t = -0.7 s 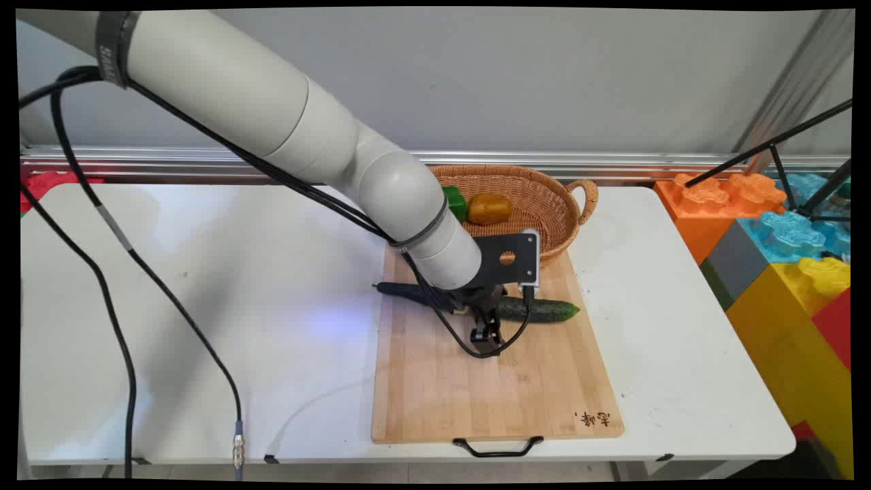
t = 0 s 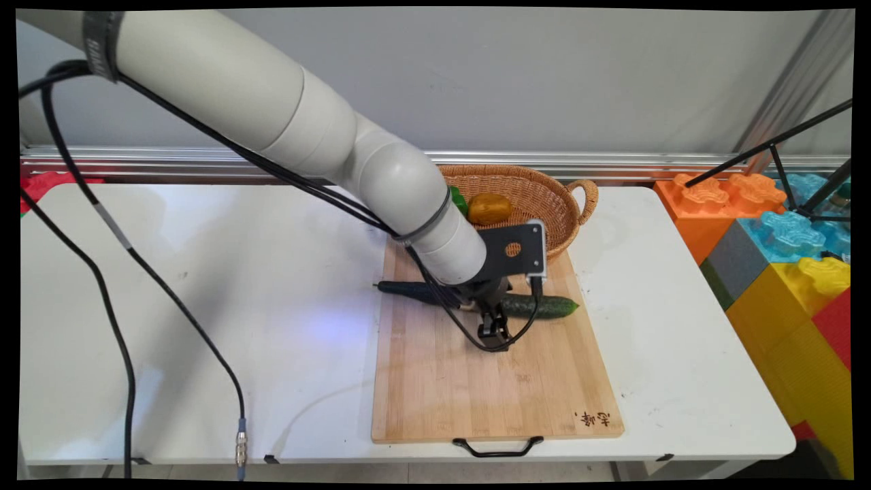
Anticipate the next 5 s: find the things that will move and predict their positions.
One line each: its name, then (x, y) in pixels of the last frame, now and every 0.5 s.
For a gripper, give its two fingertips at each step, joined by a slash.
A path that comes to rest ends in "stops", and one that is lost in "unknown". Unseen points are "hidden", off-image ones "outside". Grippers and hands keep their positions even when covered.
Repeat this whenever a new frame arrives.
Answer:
yellow-brown potato: (489, 208) (489, 208) (489, 208) (489, 208) (489, 208) (489, 208) (494, 201) (509, 184) (517, 230) (524, 291) (520, 331)
black robot gripper: (497, 340)/(490, 293) (506, 306)/(498, 261) (506, 264)/(498, 224) (494, 225)/(487, 192) (487, 218)/(482, 188) (490, 223)/(485, 196) (499, 215)/(494, 192) (513, 198)/(506, 175) (520, 245)/(514, 219) (526, 307)/(519, 278) (518, 348)/(514, 318)

